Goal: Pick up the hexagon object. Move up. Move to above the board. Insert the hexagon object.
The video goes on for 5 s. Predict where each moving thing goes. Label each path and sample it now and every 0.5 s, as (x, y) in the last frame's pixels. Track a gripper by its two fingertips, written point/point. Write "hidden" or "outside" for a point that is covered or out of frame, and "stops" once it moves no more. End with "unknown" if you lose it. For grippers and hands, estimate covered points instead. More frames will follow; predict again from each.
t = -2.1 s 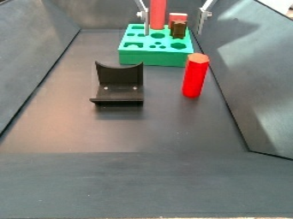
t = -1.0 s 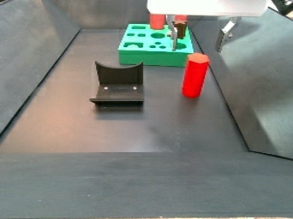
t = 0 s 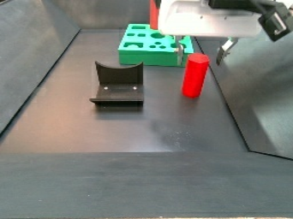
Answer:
red hexagonal prism: (195, 75) (195, 75) (199, 75) (202, 74) (204, 67) (206, 53) (209, 34) (213, 14) (218, 2) hidden hidden
gripper: (181, 63)/(215, 64) (181, 74)/(213, 74) (191, 76)/(205, 76) (193, 75)/(207, 76) (194, 70)/(208, 70) (197, 55)/(213, 55) (198, 34)/(215, 35) (202, 8)/(219, 9) outside outside outside

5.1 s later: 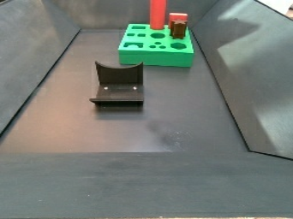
red hexagonal prism: hidden hidden hidden hidden hidden hidden (178, 17) (180, 24) (181, 27) (181, 30) (181, 34)
gripper: outside outside outside outside outside (164, 7)/(177, 6) (171, 18)/(184, 18) (172, 25)/(185, 25) (174, 28)/(186, 28) (174, 29)/(186, 29) (173, 33)/(185, 33)

